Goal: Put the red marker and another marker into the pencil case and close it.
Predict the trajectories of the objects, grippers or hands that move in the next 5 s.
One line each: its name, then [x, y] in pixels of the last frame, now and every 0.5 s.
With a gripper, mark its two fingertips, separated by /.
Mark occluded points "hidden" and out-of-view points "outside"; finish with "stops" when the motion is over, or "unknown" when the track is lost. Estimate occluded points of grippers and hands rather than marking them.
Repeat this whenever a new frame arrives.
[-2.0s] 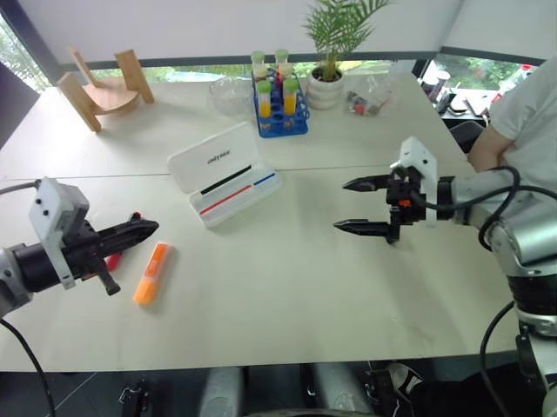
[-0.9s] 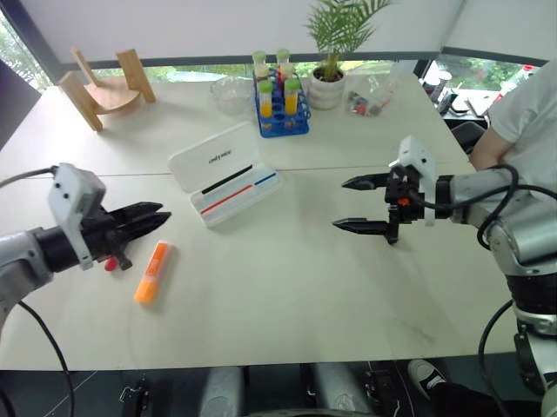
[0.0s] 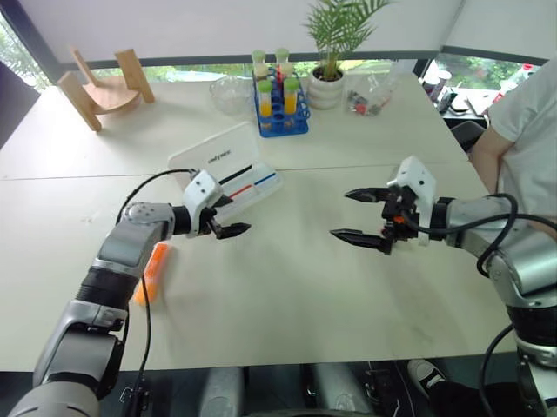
white plastic pencil case: [225, 175] [231, 174] [251, 195] [272, 220] [277, 223] stops
red and black marker: hidden hidden hidden [124, 241] [124, 241] [124, 241] [121, 239] [189, 191] [272, 222] [285, 232] [285, 231]
left gripper: [233, 201]/[252, 226] [241, 209]/[245, 213] [252, 229]/[256, 241] [263, 250]/[266, 273] [227, 241]/[233, 271] [170, 237]/[178, 253] [126, 233]/[132, 235] [197, 183]/[201, 191] [276, 219]/[278, 227] [289, 218]/[288, 247] [217, 185]/[234, 207]
right gripper: [344, 195]/[329, 231] [346, 193]/[331, 229] [352, 189]/[337, 226] [359, 184]/[343, 221] [359, 185]/[346, 223] [357, 190]/[348, 229] [358, 195]/[352, 235] [369, 193]/[358, 232] [380, 195]/[364, 235] [380, 195]/[363, 235] [375, 196]/[360, 236]

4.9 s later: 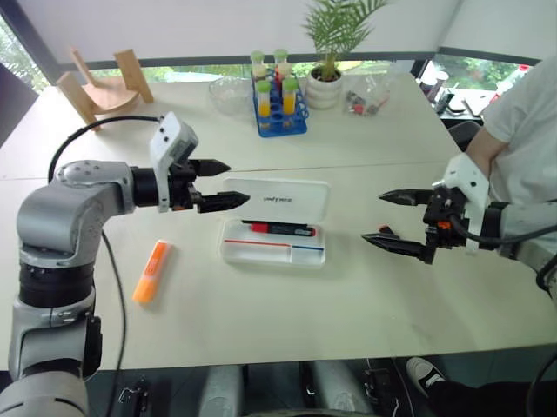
orange highlighter: [152, 273] [159, 268] [154, 268] [210, 231] [245, 241] [260, 248] [259, 250] stops
small black eraser: [390, 235] [390, 235] [390, 235] [390, 235] [390, 235] [390, 235] [390, 235] [390, 235] [389, 234] [391, 234] [351, 244]
left gripper: [231, 169]/[251, 197] [161, 248]/[170, 248] [151, 252]/[169, 254] [219, 214]/[231, 227] [259, 229]/[262, 246] [268, 232]/[269, 254] [252, 217]/[255, 249] [236, 203]/[241, 243] [221, 208]/[231, 251] [208, 215]/[224, 259] [207, 220]/[222, 263]
right gripper: [378, 197]/[361, 236] [365, 193]/[354, 233] [372, 196]/[360, 235] [400, 218]/[384, 256] [399, 242]/[377, 278] [395, 247]/[370, 280] [398, 237]/[370, 265] [401, 227]/[371, 249] [392, 225]/[374, 238] [385, 228]/[379, 231] [344, 234]/[341, 248]

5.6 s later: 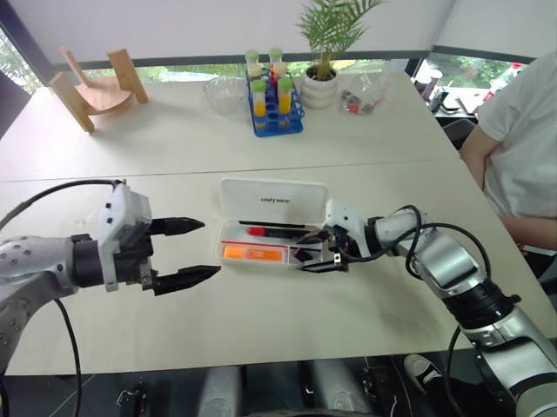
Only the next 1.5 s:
left gripper: [205, 225]/[221, 268] [212, 203]/[224, 231] [222, 177]/[227, 187] [238, 169]/[240, 171]
right gripper: [295, 242]/[296, 268] [311, 216]/[308, 254] [335, 188]/[324, 229] [347, 178]/[332, 220]

